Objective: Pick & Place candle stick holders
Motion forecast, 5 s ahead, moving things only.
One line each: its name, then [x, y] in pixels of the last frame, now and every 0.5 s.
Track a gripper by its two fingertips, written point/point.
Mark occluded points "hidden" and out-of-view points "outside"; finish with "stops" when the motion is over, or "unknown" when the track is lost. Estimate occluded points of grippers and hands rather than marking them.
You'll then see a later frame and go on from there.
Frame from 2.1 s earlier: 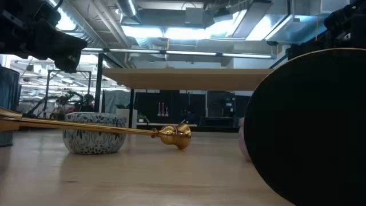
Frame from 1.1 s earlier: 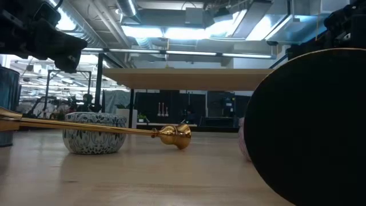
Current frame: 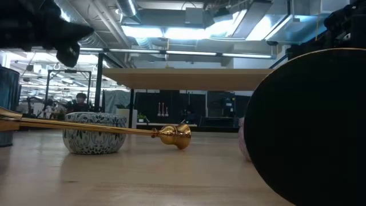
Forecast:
gold candlestick holder: [86, 128] [86, 128] [86, 128] [86, 128] [86, 128] [86, 128] [86, 128] [86, 128] [88, 129] [75, 128] [77, 111]
blue and white patterned tin: [94, 133] [94, 133] [94, 133] [94, 133] [94, 133] [94, 133] [94, 133] [91, 133] [84, 132] [50, 131] [48, 131]
robot's left gripper: [93, 28]/[93, 28] outside outside outside outside [129, 10]/outside [134, 104]/[131, 97] [122, 120]/[118, 113] [128, 133]/[124, 128] [108, 144]/[102, 138] [100, 142]/[99, 141]
robot's right gripper: [286, 52]/[285, 53] [286, 52]/[285, 53] [286, 52]/[285, 52] outside outside outside outside/[251, 19] outside/[252, 20] [254, 6]/[253, 28] [257, 2]/[255, 26] [257, 2]/[255, 26]

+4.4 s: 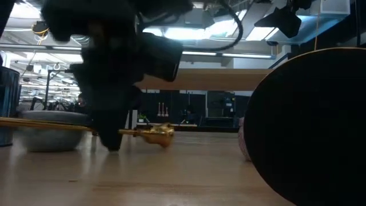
gold candlestick holder: [75, 128] [74, 129] [89, 40] [128, 6] [138, 25] [149, 45] [151, 49] stops
blue and white patterned tin: [53, 131] [37, 130] [89, 132] stops
robot's left gripper: [110, 148]/[105, 143] [99, 142]/[98, 141] outside outside [155, 16]/[155, 16] [157, 38]/[157, 38] [155, 42]/[156, 42] [154, 46]/[155, 45] [150, 47]/[155, 45] [139, 31]/[144, 26] [134, 9]/[134, 6]
robot's right gripper: [257, 2]/[255, 26] [257, 2]/[255, 26] [256, 2]/[255, 25] [257, 2]/[255, 25] outside/[249, 10] outside/[251, 13] outside/[251, 13] outside/[253, 10] outside/[253, 10] outside/[254, 8] [285, 25]/[272, 40]

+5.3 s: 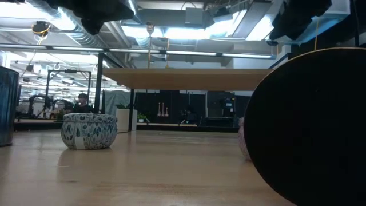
gold candlestick holder: [315, 127] [315, 127] [315, 127] [315, 127] [315, 127] [315, 127] [315, 127] [315, 127] [315, 127] [337, 131] [312, 45]
pink patterned tin: [271, 139] [271, 139] [271, 139] [271, 139] [271, 139] [271, 139] [271, 139] [266, 138] [251, 138] stops
robot's left gripper: [134, 15]/[134, 15] [134, 16]/[134, 15] [134, 16]/[134, 16] outside outside outside outside outside outside outside outside
robot's right gripper: [273, 39]/[273, 39] [283, 66]/[283, 66] [277, 76]/[277, 76] [269, 34]/[269, 34] [360, 9]/[351, 17] outside/[357, 26] [319, 87]/outside [302, 126]/[349, 149] [289, 139]/[331, 159] [312, 148]/[316, 150] outside

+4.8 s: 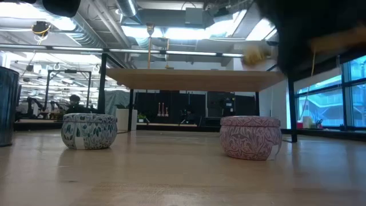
gold candlestick holder: [312, 45] hidden [266, 19] [254, 17] [245, 17] [227, 25] [214, 26] [226, 28] [231, 37] [233, 48] [234, 50]
robot's right gripper: [279, 68]/[281, 70] outside outside outside outside [213, 10]/[213, 10] [201, 7]/[202, 8] [223, 15]/[223, 16] [228, 32]/[228, 33] [224, 46]/[225, 46] [225, 53]/[225, 54]

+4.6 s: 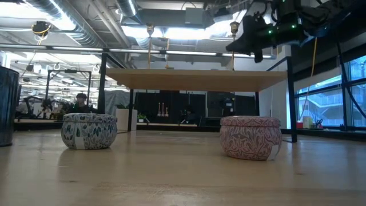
robot's right gripper: [225, 48]/[225, 49] [224, 52]/[224, 53] [224, 52]/[224, 52] [226, 48]/[226, 49] [227, 52]/[228, 52] [228, 53]/[228, 53] [228, 53]/[228, 53] stops

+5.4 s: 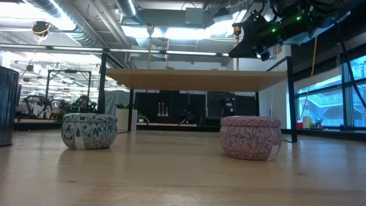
robot's right gripper: [228, 55]/[229, 56] [225, 50]/[229, 54] [230, 45]/[235, 50] [236, 43]/[241, 48] [246, 37]/[250, 43] [249, 33]/[252, 40] [266, 26]/[269, 33] [284, 18]/[285, 26] outside/[294, 7] outside outside

